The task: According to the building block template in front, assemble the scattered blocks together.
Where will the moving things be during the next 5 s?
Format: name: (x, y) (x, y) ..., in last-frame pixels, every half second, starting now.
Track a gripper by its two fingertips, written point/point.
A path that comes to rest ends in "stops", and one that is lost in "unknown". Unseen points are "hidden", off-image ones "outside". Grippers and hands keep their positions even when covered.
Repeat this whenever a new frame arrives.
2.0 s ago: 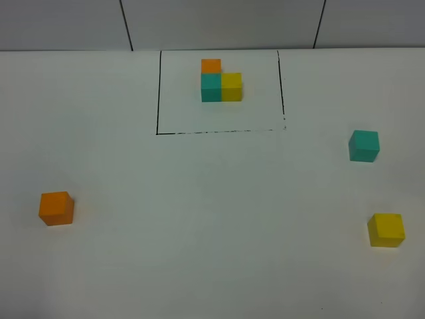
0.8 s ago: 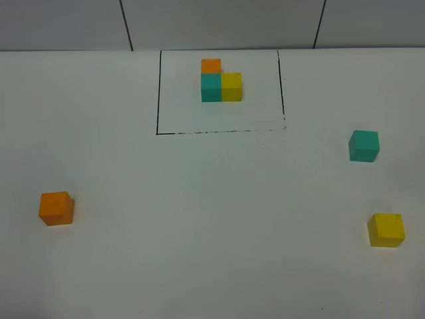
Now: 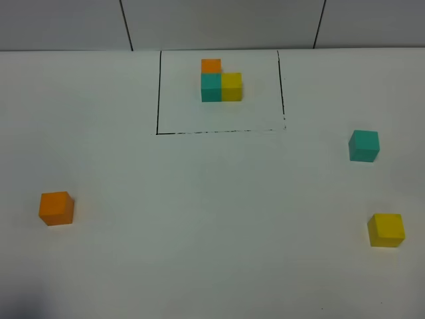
orange cube: (56, 209) (56, 209) (56, 209) (56, 209) (56, 209) (56, 209) (56, 209) (75, 196) (121, 167) (167, 139) (197, 141)
left gripper: outside outside (22, 204)/(0, 209) (42, 207)/(4, 211) (62, 209)/(8, 213) (67, 210)/(14, 214) (71, 218)/(25, 221) (82, 208)/(59, 206) (122, 183)/(110, 170) (161, 158)/(162, 135) (189, 160)/(192, 133)

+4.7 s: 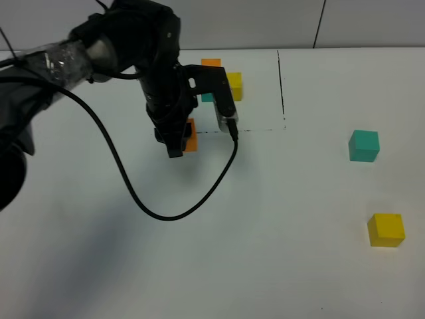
orange cube: (185, 136) (204, 143) (216, 149) stops
left gripper: (177, 156)/(180, 130) (196, 162)/(199, 135) (207, 166)/(210, 140) (208, 169)/(210, 142) (208, 169)/(211, 142) (206, 169)/(211, 135) (200, 144)/(196, 110) (119, 122)/(101, 100) (28, 106)/(0, 96) outside outside

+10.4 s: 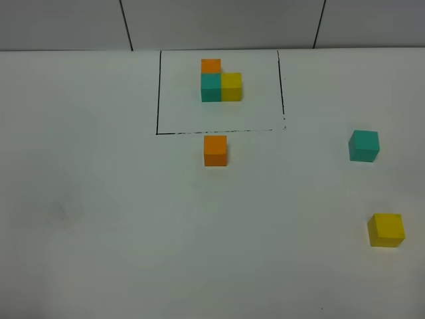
right gripper: outside outside (387, 162)/(424, 170) (361, 144)/(420, 147) (348, 144)/(409, 145) (344, 141)/(404, 143) (342, 144)/(402, 146) (339, 153)/(398, 155) (337, 154)/(395, 156) (339, 154)/(395, 155) (346, 156)/(390, 156)

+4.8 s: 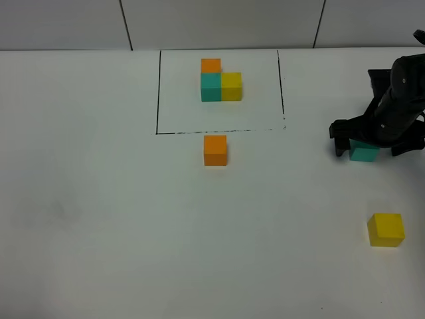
teal cube: (364, 146) (367, 147) (308, 161) (248, 176) (217, 183) (214, 182) (216, 178) (216, 174) (216, 172) stops
right gripper: (339, 156)/(394, 155) (353, 157)/(382, 157) (292, 172)/(322, 171) (232, 186)/(263, 185) (202, 192)/(232, 191) (200, 194)/(229, 192) (202, 190)/(230, 188) (202, 186)/(231, 184) (201, 183)/(230, 181) stops

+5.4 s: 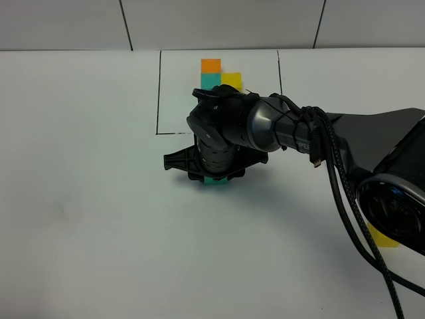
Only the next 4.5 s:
yellow cube: (386, 230) (386, 230) (386, 230) (386, 230) (386, 230) (386, 230) (386, 230) (386, 230) (387, 230) (394, 217)
right gripper: (202, 181)/(230, 179) (197, 180)/(233, 178) (190, 175)/(255, 169) (256, 166)/(323, 145) (304, 194)/(370, 181) (350, 222)/(414, 217) (361, 233)/(422, 230) (356, 243)/(415, 240) (364, 245)/(408, 242) (381, 232)/(412, 227)

